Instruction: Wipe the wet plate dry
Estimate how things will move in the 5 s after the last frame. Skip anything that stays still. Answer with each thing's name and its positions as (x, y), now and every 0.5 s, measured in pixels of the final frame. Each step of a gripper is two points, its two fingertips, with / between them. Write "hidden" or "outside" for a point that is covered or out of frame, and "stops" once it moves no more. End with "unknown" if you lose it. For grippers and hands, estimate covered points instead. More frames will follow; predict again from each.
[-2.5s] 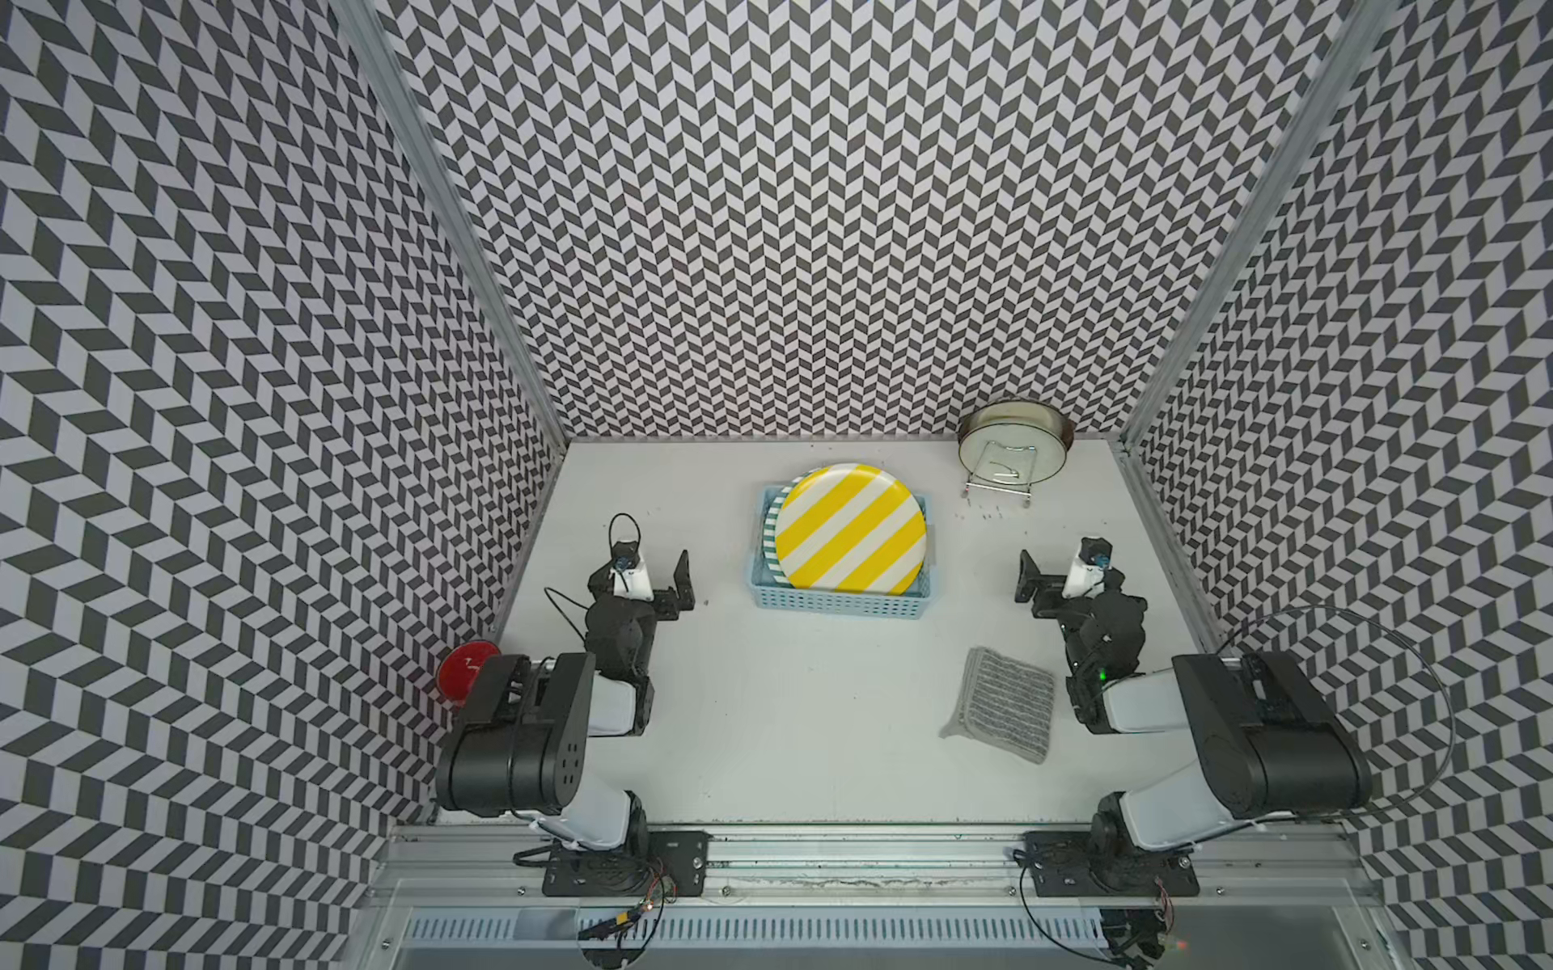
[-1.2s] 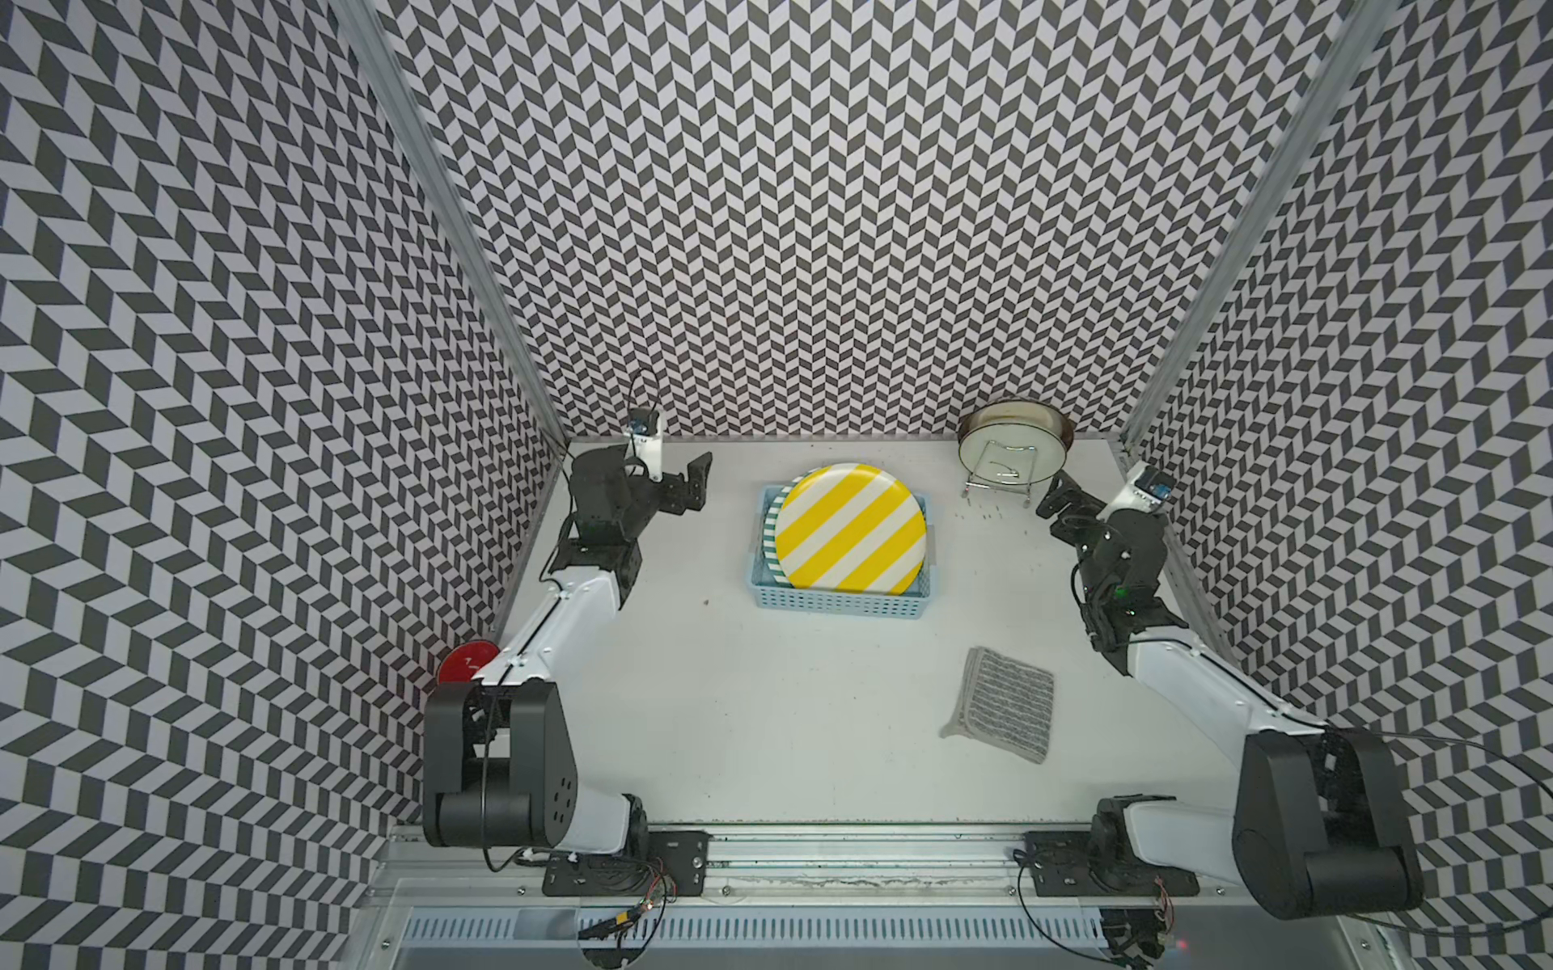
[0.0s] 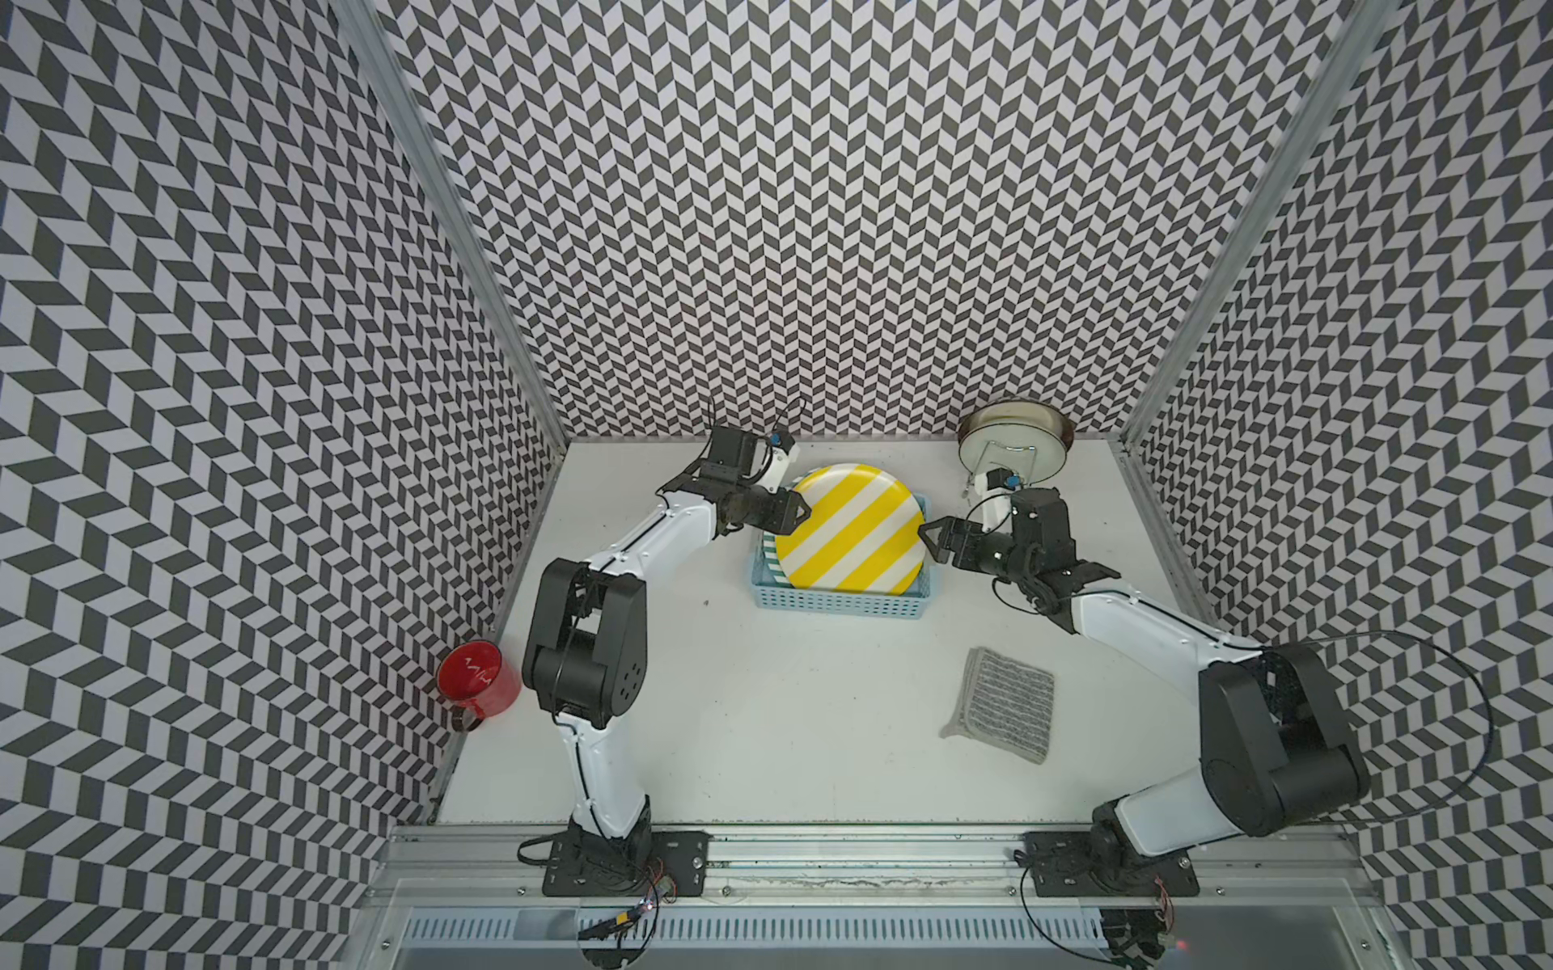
robot's right gripper: (919, 529)/(955, 537) (921, 534)/(958, 542) (919, 537)/(957, 545) (917, 539)/(956, 547) (914, 548)/(951, 555) (920, 567)/(935, 571) stops

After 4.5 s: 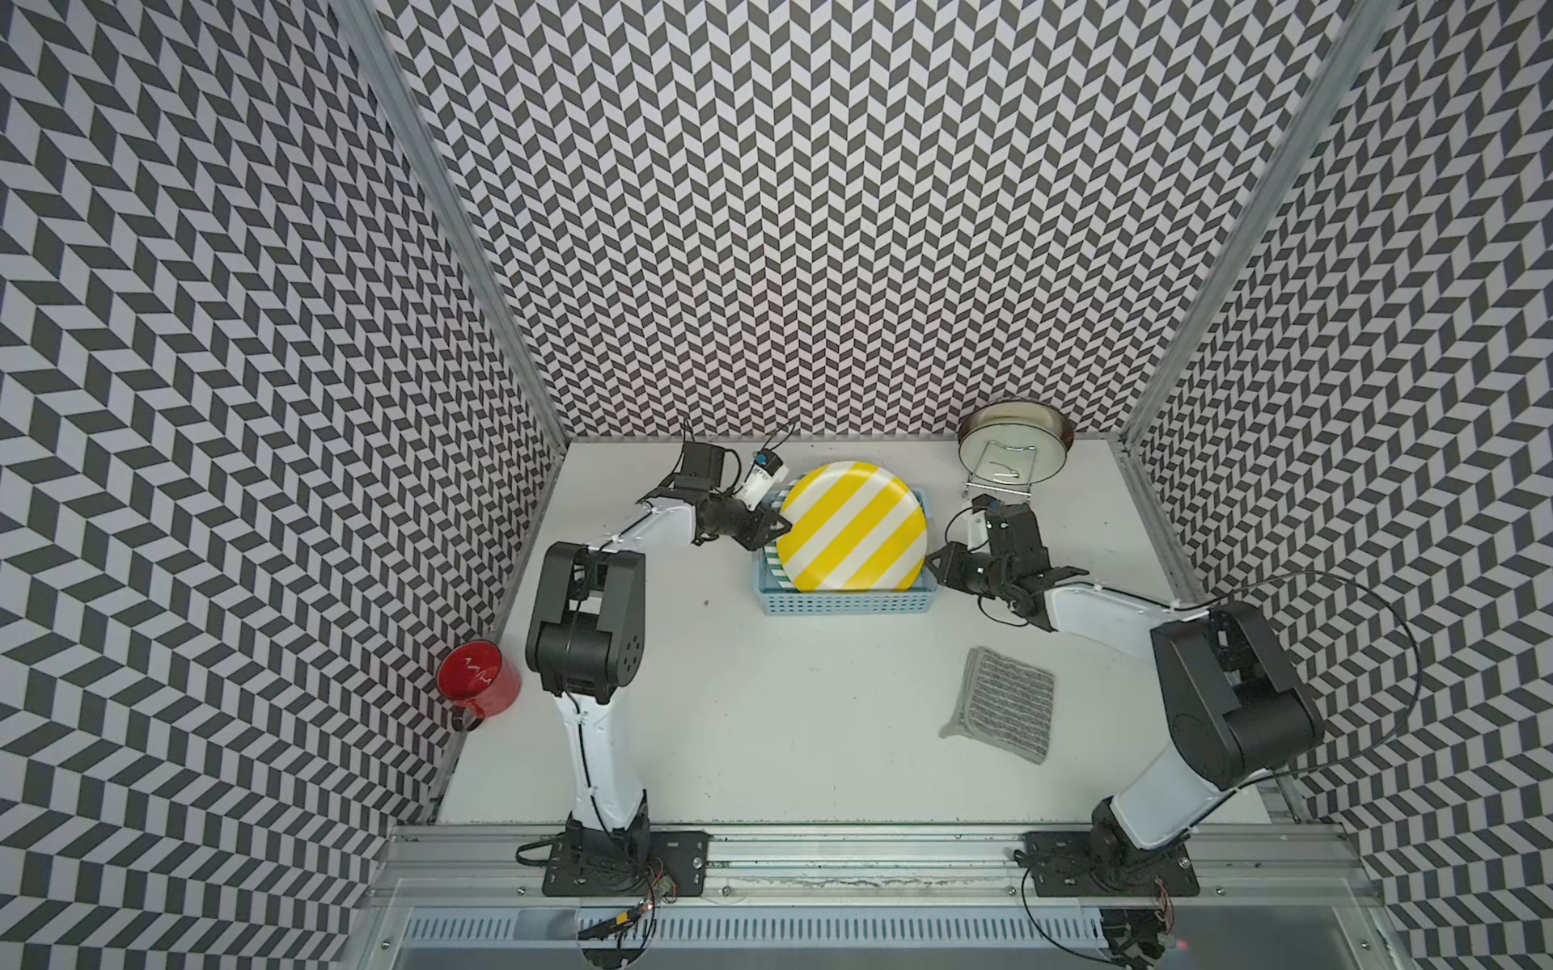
yellow striped plate: (852, 529) (852, 529) (849, 531) (847, 533) (837, 502) (840, 487) (840, 514) (833, 508) (830, 512) (861, 536) (859, 553)
grey cloth: (1002, 703) (1002, 703) (1002, 703) (1002, 703) (1002, 703) (1002, 703) (1002, 703) (994, 655) (997, 577) (888, 514) (854, 509)
robot's left gripper: (782, 522)/(792, 529) (784, 524)/(796, 534) (810, 546)/(817, 553) (810, 542)/(814, 545) (799, 507)/(803, 509) (794, 495)/(797, 498) (795, 522)/(797, 524) (789, 517)/(792, 519) (787, 521)/(790, 524) (816, 539)/(819, 542) (821, 554)/(823, 557)
robot's right gripper: (925, 561)/(933, 563) (926, 560)/(934, 563) (924, 561)/(931, 563) (924, 560)/(931, 562) (923, 541)/(947, 545) (966, 597)/(998, 605) (979, 675)/(1023, 690) (985, 663)/(987, 664) (999, 557)/(1003, 558) (887, 490)/(890, 489) (852, 482)/(855, 482)

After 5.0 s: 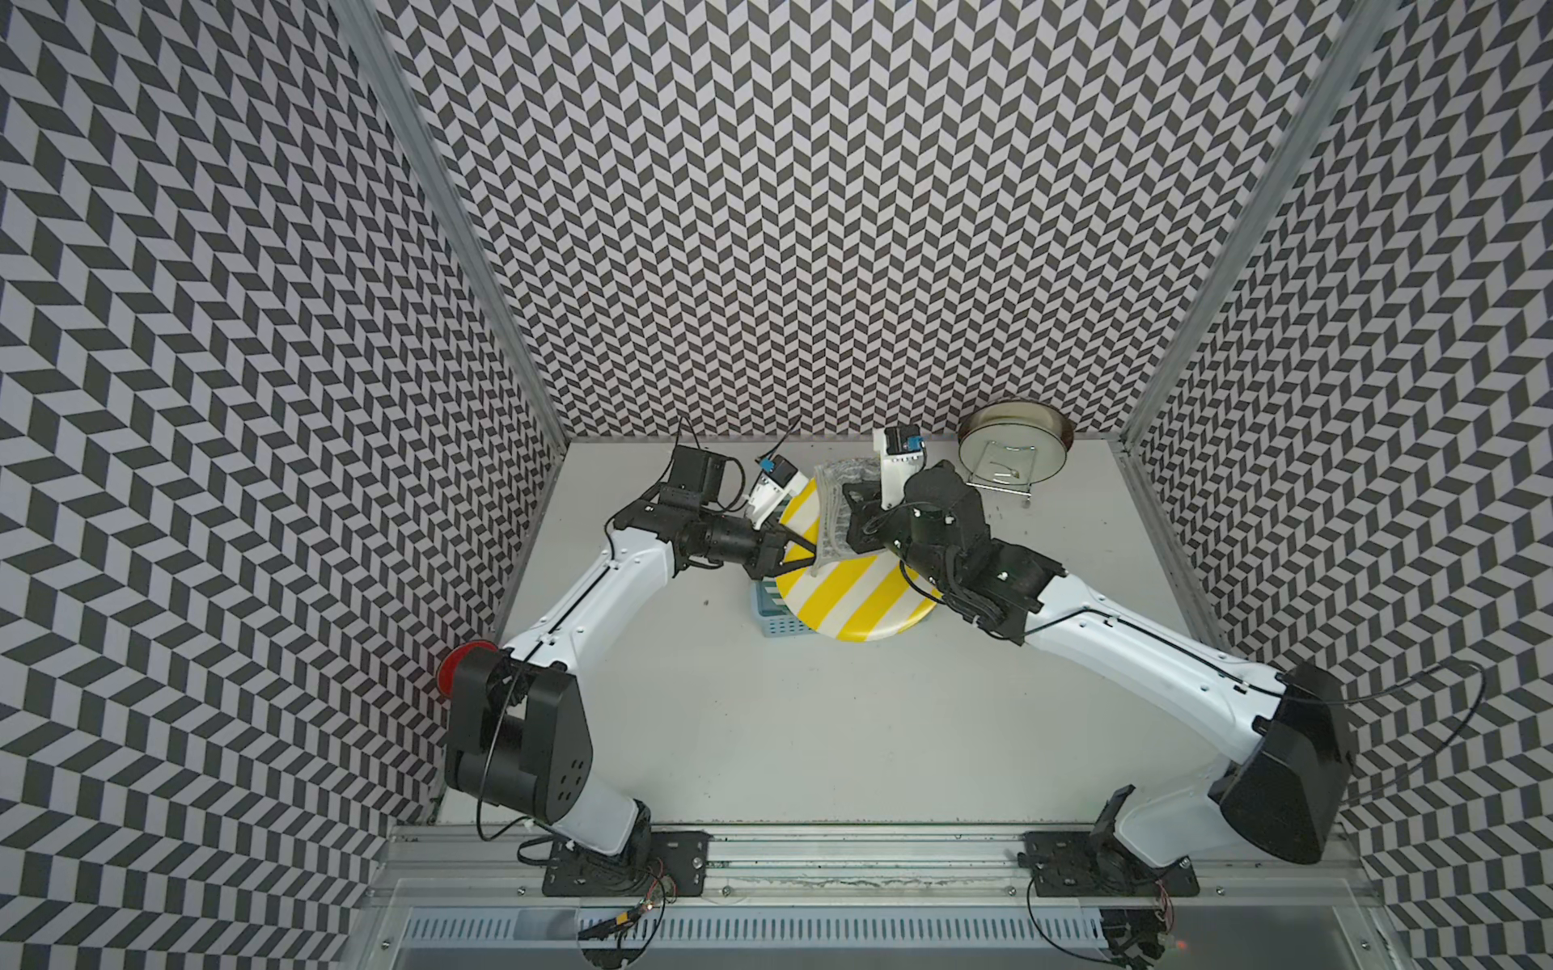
yellow striped plate: (859, 553) (857, 555) (855, 551) (868, 536) (873, 525) (871, 516) (871, 502) (873, 494) (874, 502) (866, 568) (877, 644)
grey cloth: (854, 509) (849, 497) (851, 504) (897, 519) (852, 538) (847, 542) (871, 561) (824, 577) (946, 551) (996, 510) (915, 546)
robot's left gripper: (821, 554)/(823, 557) (817, 557)/(820, 559) (815, 557)/(817, 559) (826, 540)/(829, 542) (828, 531)/(830, 533) (825, 526)/(828, 528) (825, 516)/(829, 518) (828, 508)/(830, 510) (826, 509)/(829, 512) (818, 558)/(819, 564) (828, 618)/(828, 625)
robot's right gripper: (852, 482)/(855, 482) (912, 478)/(915, 478) (808, 484)/(812, 483) (920, 493)/(923, 494) (824, 524)/(827, 523) (867, 514)/(870, 514) (898, 525)/(901, 525) (792, 549)/(795, 548) (934, 550)/(937, 550) (1011, 484)/(1014, 485) (902, 519)/(902, 520)

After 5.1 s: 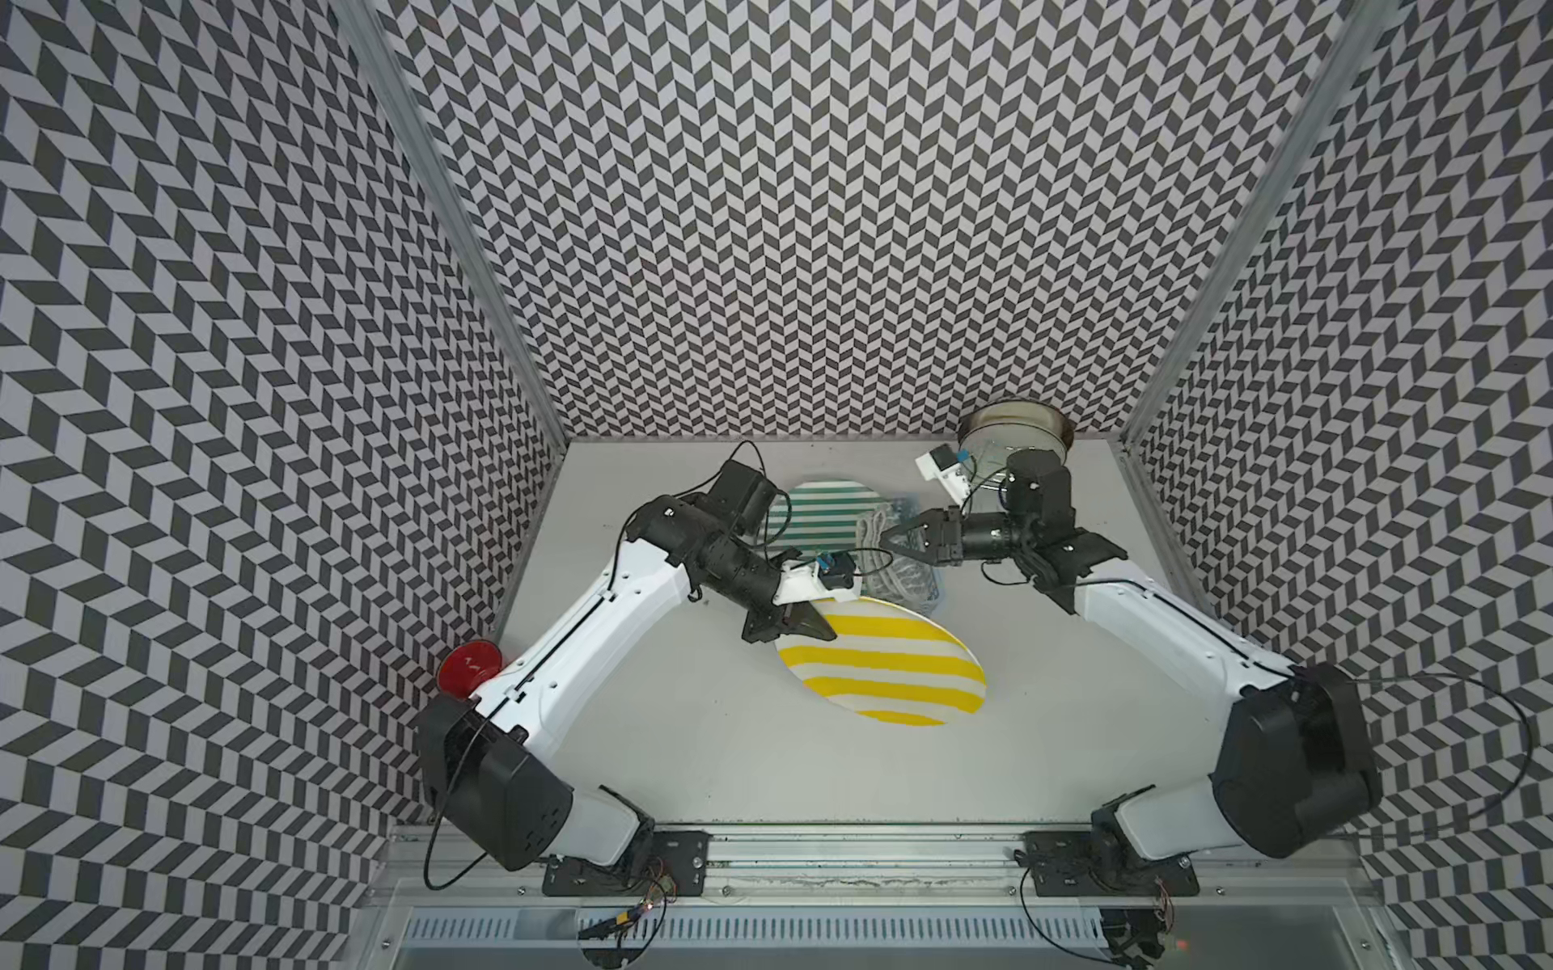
yellow striped plate: (881, 660) (881, 658) (882, 641) (868, 610) (847, 582) (835, 546) (842, 520) (845, 501) (854, 481) (838, 460) (835, 456)
robot's left gripper: (832, 626)/(831, 633) (834, 624)/(833, 631) (834, 609)/(833, 616) (816, 583)/(816, 590) (795, 559)/(795, 565) (778, 531)/(778, 537) (783, 523)/(784, 526) (787, 507)/(788, 508) (799, 495)/(801, 494) (792, 480)/(795, 478) (795, 481)/(796, 477)
robot's right gripper: (880, 537)/(881, 538) (848, 586)/(848, 586) (860, 580)/(859, 580) (887, 554)/(886, 554) (897, 540)/(897, 540) (899, 528)/(899, 528) (900, 528)/(899, 528) (901, 525)/(901, 525) (886, 547)/(887, 547) (904, 544)/(906, 543) (873, 555)/(876, 553)

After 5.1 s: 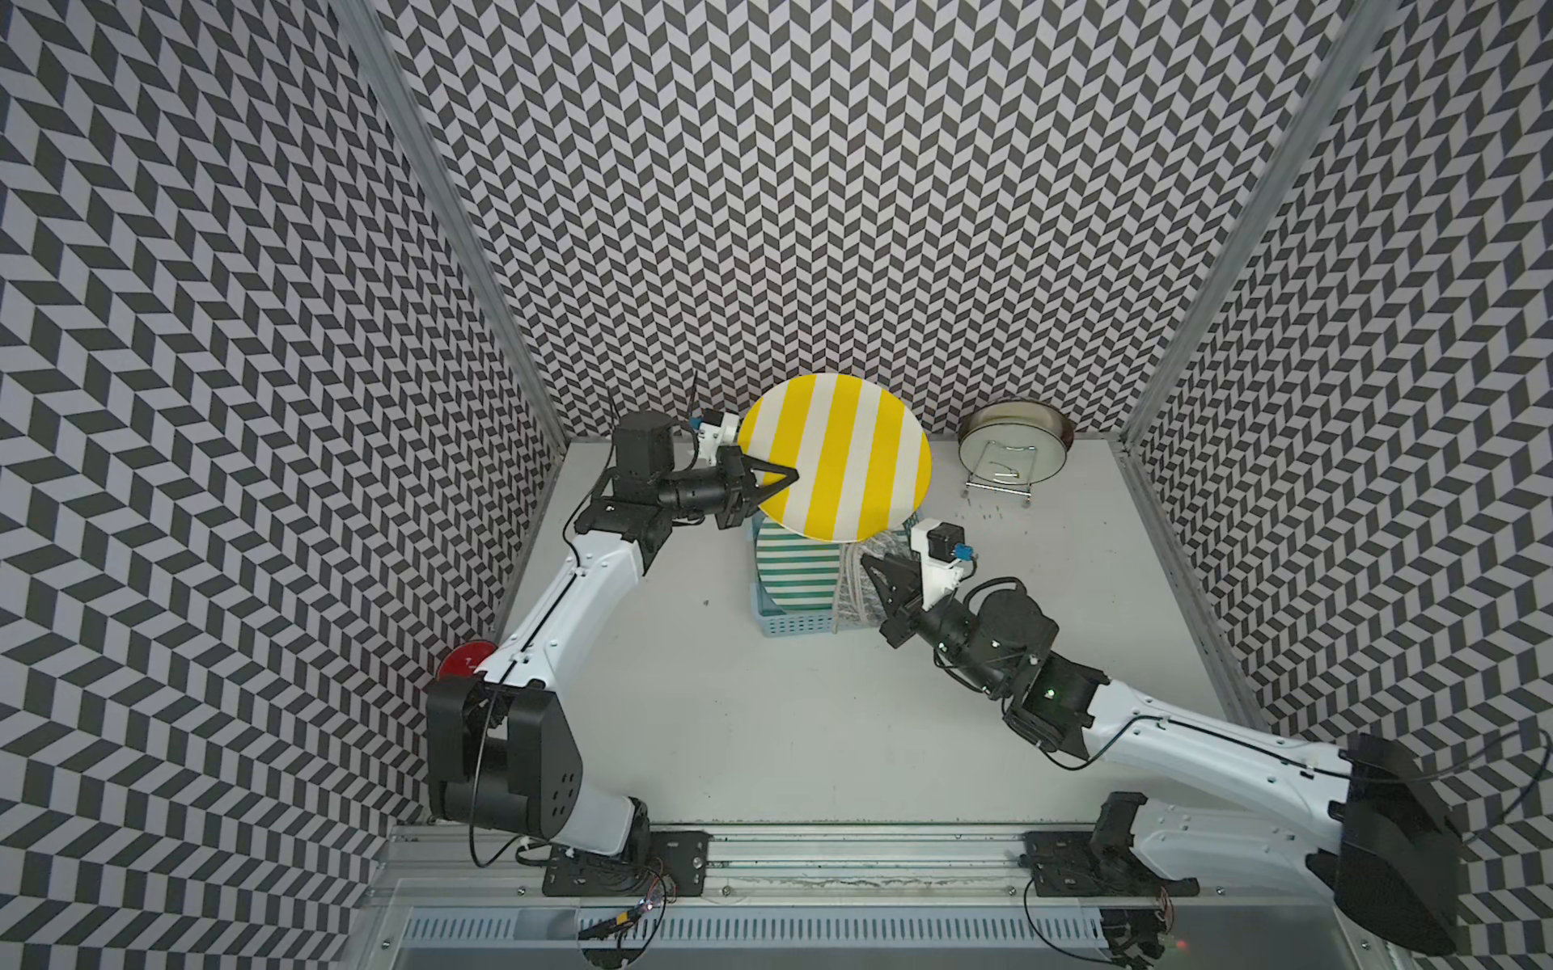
yellow striped plate: (835, 456) (830, 451) (844, 463) (844, 461) (808, 452) (724, 458) (671, 500) (658, 521) (662, 524) stops
grey cloth: (874, 580) (830, 572) (784, 565) (856, 554) (967, 572) (979, 660) (989, 692) (995, 674) stops
robot's left gripper: (795, 480)/(796, 477) (794, 477)/(795, 473) (805, 486)/(806, 482) (807, 486)/(809, 482) (787, 481)/(789, 479) (673, 469)/(676, 468) (636, 530)/(640, 528) (626, 539)/(634, 537) (618, 543)/(633, 538) (608, 552)/(631, 544) (592, 561)/(623, 551)
robot's right gripper: (864, 557)/(867, 555) (820, 545)/(824, 543) (767, 530)/(771, 527) (813, 542)/(817, 540) (995, 531)/(998, 531) (979, 663)/(983, 664) (978, 630)/(1019, 642) (983, 606)/(1026, 615) (971, 607)/(1012, 616) stops

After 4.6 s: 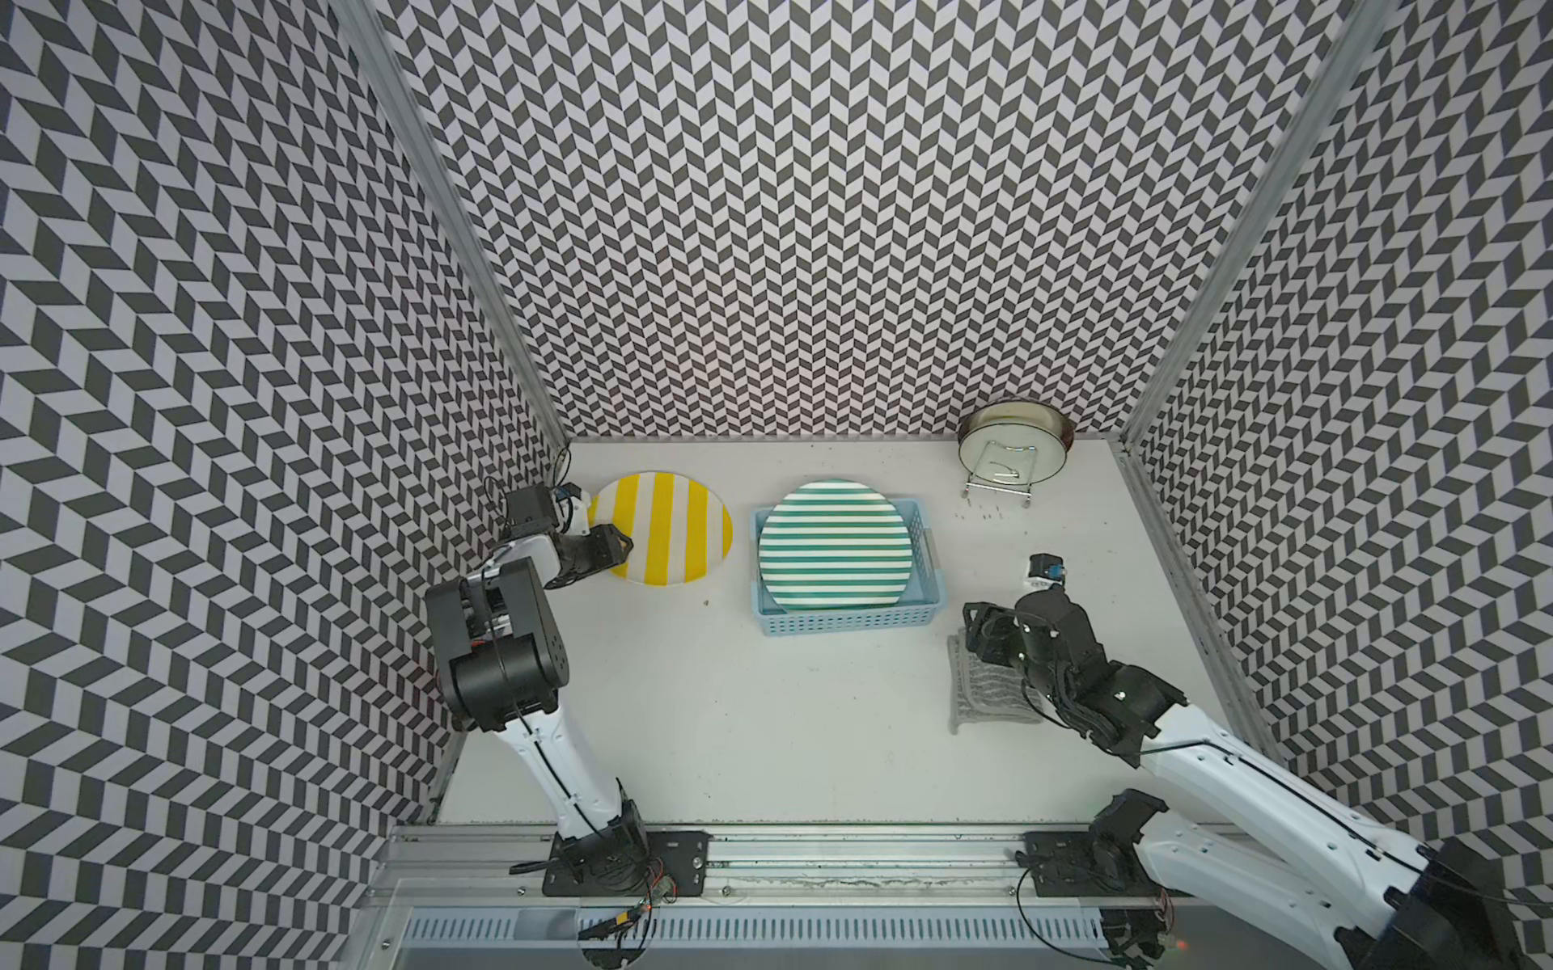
green striped plate: (832, 546) (832, 546) (833, 546) (835, 546) (837, 546) (837, 546) (829, 553) (820, 559) (816, 559) (829, 532) (842, 511)
blue plastic basket: (842, 565) (842, 565) (842, 565) (842, 565) (842, 565) (842, 565) (832, 573) (821, 581) stops
robot's left gripper: (604, 555)/(629, 545) (588, 561)/(621, 550) (606, 463)/(647, 466) (720, 539)/(751, 547) (742, 546)/(773, 557) (738, 550)/(770, 561) (739, 550)/(770, 561) (738, 551)/(769, 563) (735, 550)/(766, 561) (733, 540)/(766, 552) (704, 475)/(743, 488)
robot's right gripper: (966, 607)/(1007, 615) (964, 603)/(1005, 612) (894, 518)/(938, 515) (850, 520)/(889, 515) (864, 527)/(905, 521) (870, 528)/(914, 521) (864, 530)/(901, 525) (864, 532)/(891, 529) (856, 554)/(870, 551) (871, 531)/(874, 531) (901, 488)/(903, 488)

